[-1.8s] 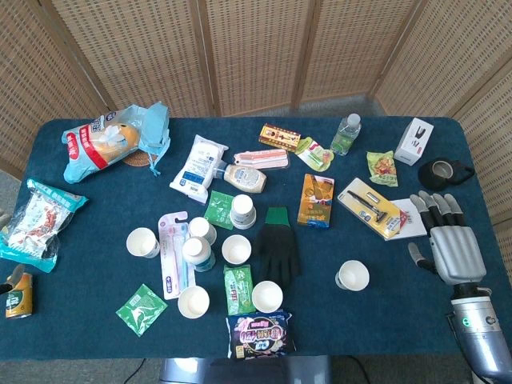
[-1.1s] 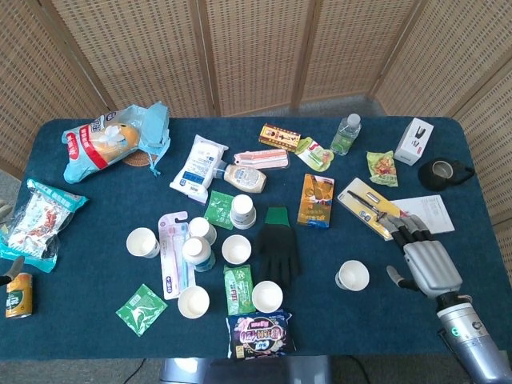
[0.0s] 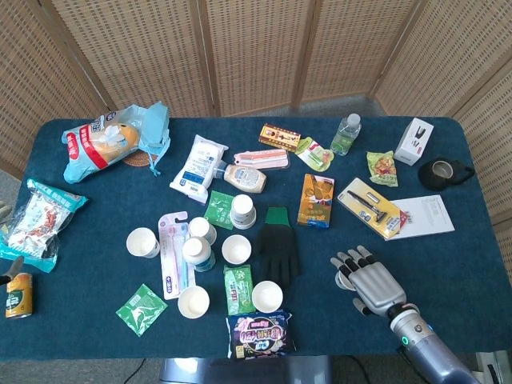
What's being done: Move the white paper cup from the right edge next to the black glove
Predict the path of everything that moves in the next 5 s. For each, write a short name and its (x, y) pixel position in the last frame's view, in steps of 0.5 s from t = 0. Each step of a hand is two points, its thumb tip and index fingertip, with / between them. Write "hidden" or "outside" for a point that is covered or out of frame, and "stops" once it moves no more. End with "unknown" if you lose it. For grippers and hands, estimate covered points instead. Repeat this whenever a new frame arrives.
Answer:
white paper cup: (352, 276) (352, 276) (354, 275) (336, 271) (323, 265) (323, 258) (334, 253) (339, 251) (340, 248) (340, 244) (341, 243)
right robot hand: (355, 300)/(332, 260) (353, 294)/(331, 255) (349, 288)/(336, 263) (342, 283)/(323, 255) (333, 274)/(315, 246) (332, 263)/(321, 239) (344, 262)/(336, 229) (355, 261)/(347, 218) (359, 265)/(348, 223) (352, 271)/(339, 229) (345, 272)/(333, 230)

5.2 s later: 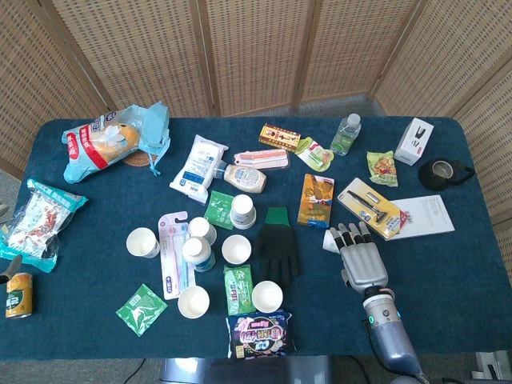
white paper cup: (341, 243) (341, 243) (341, 243) (341, 243) (341, 243) (341, 243) (342, 243) (347, 243) (354, 244) (360, 246) (361, 246)
right robot hand: (344, 272)/(332, 230) (345, 273)/(335, 230) (335, 273)/(319, 231) (328, 274)/(308, 233) (329, 270)/(311, 228) (330, 267)/(315, 228) (336, 267)/(322, 234) (342, 267)/(329, 236) (349, 268)/(338, 236) (355, 268)/(343, 236) (351, 265)/(339, 229)

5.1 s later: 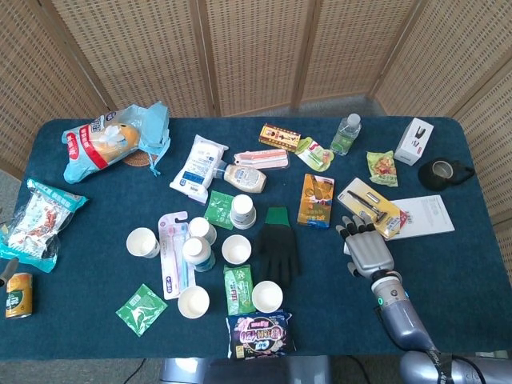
white paper cup: (362, 246) (362, 247) (366, 253) (360, 253) (341, 257) (329, 260) (326, 259) (325, 261) (325, 262) stops
right robot hand: (350, 265)/(338, 228) (355, 265)/(344, 227) (357, 265)/(350, 238) (352, 264)/(347, 238) (343, 267)/(331, 241) (338, 269)/(320, 240) (338, 267)/(318, 239) (338, 266)/(318, 240) (336, 260)/(320, 234) (341, 254)/(327, 224) (353, 244)/(339, 211)

